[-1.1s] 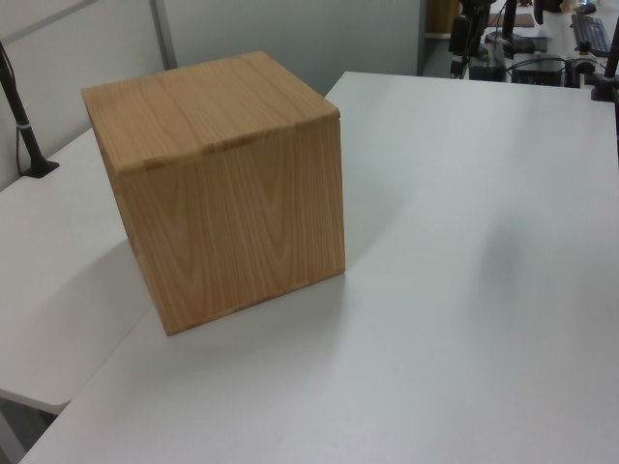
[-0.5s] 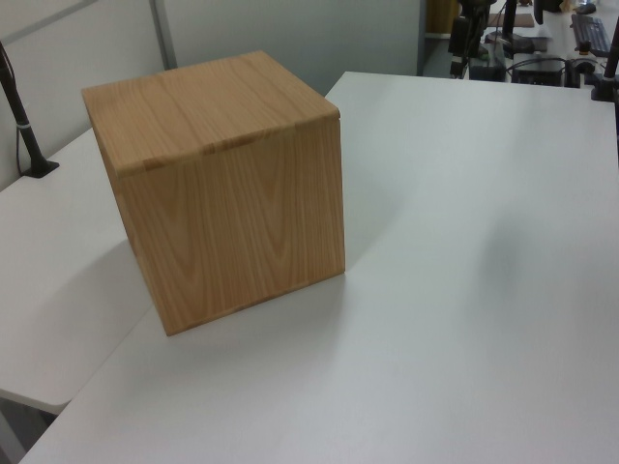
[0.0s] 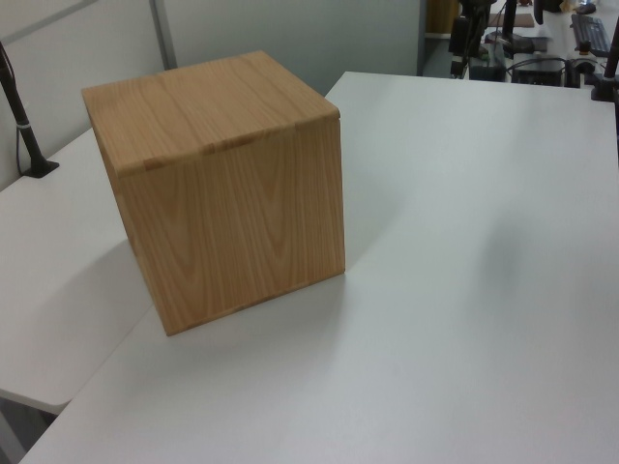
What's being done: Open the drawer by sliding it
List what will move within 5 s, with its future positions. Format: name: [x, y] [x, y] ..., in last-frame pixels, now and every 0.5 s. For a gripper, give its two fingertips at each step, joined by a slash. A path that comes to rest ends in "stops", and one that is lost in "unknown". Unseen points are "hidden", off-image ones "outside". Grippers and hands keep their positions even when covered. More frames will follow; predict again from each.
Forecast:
wooden drawer: hidden hidden hidden hidden hidden hidden hidden [272, 132] [309, 123] [327, 118] [346, 113]
gripper: [471, 57]/[457, 74] [463, 56]/[436, 68] [396, 66]/[359, 52] [342, 91]/[323, 81] [318, 110]/[300, 99] [310, 111]/[303, 108] [316, 109]/[310, 106] [344, 102]/[339, 100] [378, 92]/[373, 91] [393, 88]/[389, 87] [411, 79]/[405, 79]

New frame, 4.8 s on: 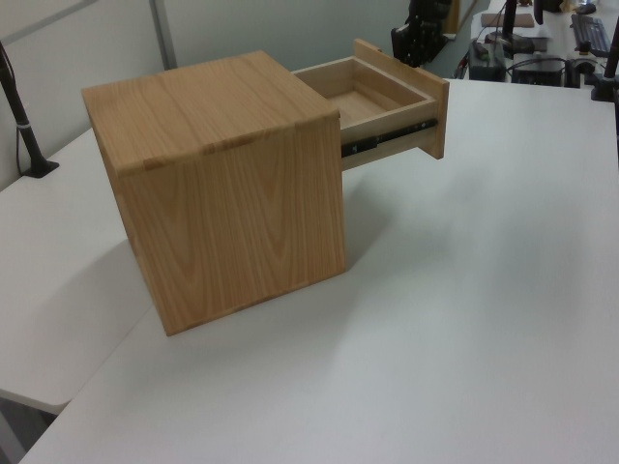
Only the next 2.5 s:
gripper: [408, 83]/[404, 83] [422, 66]/[402, 65] [455, 39]/[422, 41] [476, 51]/[446, 66] [471, 54]/[454, 73] [471, 54]/[455, 74]

